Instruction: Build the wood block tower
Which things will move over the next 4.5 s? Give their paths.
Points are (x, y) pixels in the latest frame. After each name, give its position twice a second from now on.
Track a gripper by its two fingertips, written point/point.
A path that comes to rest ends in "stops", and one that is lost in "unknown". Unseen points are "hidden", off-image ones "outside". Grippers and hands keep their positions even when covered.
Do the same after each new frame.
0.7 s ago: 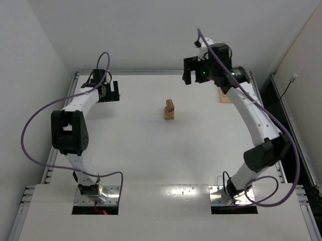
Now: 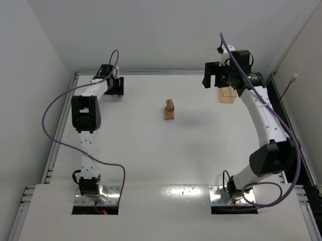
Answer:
small wooden block: (118, 95) (117, 97) (116, 99) hidden (170, 106) stops
robot's left gripper: (115, 94)/(123, 94) (118, 94)/(120, 94) (119, 99)/(120, 99) (140, 80)/(141, 80) (162, 97)/(163, 98) (173, 104)/(173, 105) (172, 103)/(173, 104) (172, 102)/(173, 103) (172, 103)/(173, 104) (170, 101)/(175, 105)
robot's right gripper: (203, 82)/(219, 80) (201, 84)/(216, 82) (201, 85)/(216, 83) (204, 93)/(219, 93) (207, 94)/(220, 94) (207, 94)/(220, 94) (208, 94)/(220, 95) stops

